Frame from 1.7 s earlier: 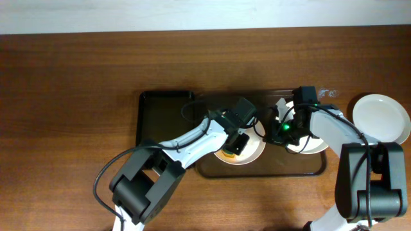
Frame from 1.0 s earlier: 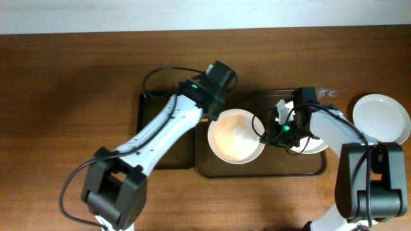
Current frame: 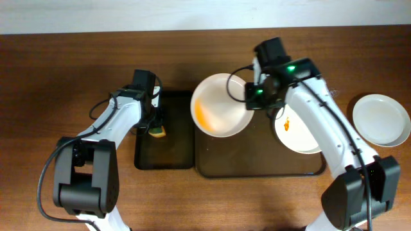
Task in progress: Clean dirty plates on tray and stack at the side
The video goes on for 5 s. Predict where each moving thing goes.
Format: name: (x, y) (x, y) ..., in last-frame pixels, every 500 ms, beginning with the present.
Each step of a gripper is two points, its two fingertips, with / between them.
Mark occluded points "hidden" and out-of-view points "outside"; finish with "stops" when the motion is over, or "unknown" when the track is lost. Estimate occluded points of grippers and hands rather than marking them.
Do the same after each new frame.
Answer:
pale pink plate: (222, 105) (206, 96) (189, 87) (206, 92) (325, 107) (391, 117) (383, 118) stops
cream white plate: (305, 126) (305, 126) (305, 126) (305, 126) (305, 126) (305, 126) (305, 126) (297, 127) (259, 131) (244, 137) (244, 137)
robot's left gripper: (156, 120)/(157, 120) (148, 121)/(149, 121) (148, 121)/(149, 121) (148, 121)/(149, 121) (148, 121)/(149, 121) (148, 121)/(150, 120) (148, 121)/(150, 120) (148, 121)/(150, 120) (148, 120)/(150, 120) (147, 120)/(155, 119) (153, 119)/(153, 119)
robot's right gripper: (253, 103)/(254, 103) (214, 99)/(214, 98) (208, 88)/(208, 88) (200, 89)/(201, 89) (392, 104)/(392, 105) (407, 121)/outside (327, 120)/(342, 125) (328, 138)/(334, 140) (282, 132)/(282, 132) (268, 127)/(276, 126) (269, 129)/(274, 129)

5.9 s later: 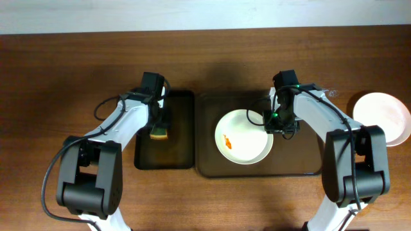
green and yellow sponge: (159, 132) (159, 131) (159, 133) (158, 133) (158, 135) (159, 128) (160, 120) (161, 121) (161, 121) (161, 117) (180, 113)
cream white plate: (244, 137) (244, 137) (244, 137) (244, 137) (244, 137) (244, 137) (244, 137) (242, 131) (242, 126) stops
robot's left gripper: (152, 119)/(166, 119) (155, 113)/(166, 113) (148, 123)/(165, 123) (145, 130)/(168, 130) (157, 121)/(165, 120) (159, 114)/(159, 114) (160, 105)/(160, 105) (159, 108)/(159, 108) (159, 107)/(159, 107) (162, 106)/(162, 106) (184, 90)/(184, 90)
robot's right gripper: (267, 128)/(275, 128) (267, 128)/(275, 128) (267, 128)/(276, 128) (267, 128)/(276, 128) (266, 126)/(275, 126) (268, 122)/(283, 123) (270, 123)/(283, 124) (265, 120)/(272, 119) (270, 123)/(270, 123) (266, 122)/(279, 125) (275, 115)/(288, 117)

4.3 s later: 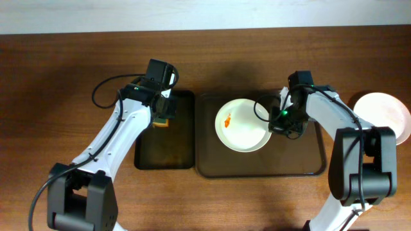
green and yellow sponge: (161, 120) (161, 113) (209, 113) (230, 113) (230, 113) (234, 120) (227, 122) (178, 106) (165, 107) (160, 112) (160, 112)
cream white plate: (243, 125) (243, 126) (243, 126) (243, 126) (245, 126) (246, 128) (247, 129) (247, 129) (247, 129) (247, 130) (259, 107)
robot's left gripper: (162, 106)/(162, 106) (165, 101)/(165, 101) (222, 104)/(222, 104) (235, 107)/(235, 107) (233, 104)/(233, 104) (233, 113)/(233, 113) (249, 125)/(249, 125) (190, 95)/(190, 95) (147, 106)/(172, 107) stops
robot's right gripper: (270, 128)/(271, 128) (268, 116)/(283, 118) (274, 117)/(283, 118) (270, 121)/(277, 122) (272, 126)/(274, 126) (272, 126)/(273, 126) (273, 125)/(274, 126) (272, 125)/(275, 126) (267, 125)/(280, 127) (273, 130)/(273, 130) (287, 98)/(287, 98)

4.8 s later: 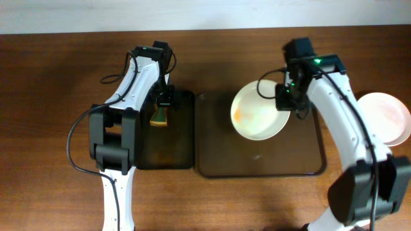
cream white plate: (260, 110) (258, 104) (299, 93) (377, 92) (380, 114) (382, 118) stops
robot's right gripper: (290, 105)/(290, 105) (259, 99)/(259, 99) (323, 87)/(323, 87) (406, 114)/(409, 117) (345, 85)/(366, 104) (275, 91)/(300, 98) (278, 86)/(310, 84) (373, 202)/outside (357, 185)/outside stops

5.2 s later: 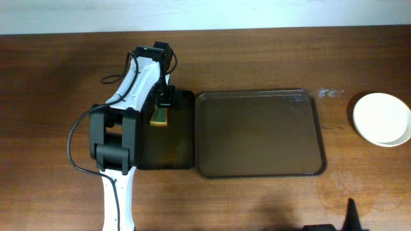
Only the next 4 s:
robot's left gripper: (145, 106)/(174, 107) (145, 106)/(174, 107) (145, 106)/(174, 107) (145, 106)/(174, 107) (135, 84)/(170, 83) (65, 143)/(116, 137) (64, 145)/(108, 144) (94, 147)/(129, 143) (100, 151)/(134, 147)
robot's right gripper: (353, 208)/outside (301, 143)/(345, 135) (280, 146)/(315, 137) (278, 148)/(311, 139) stops

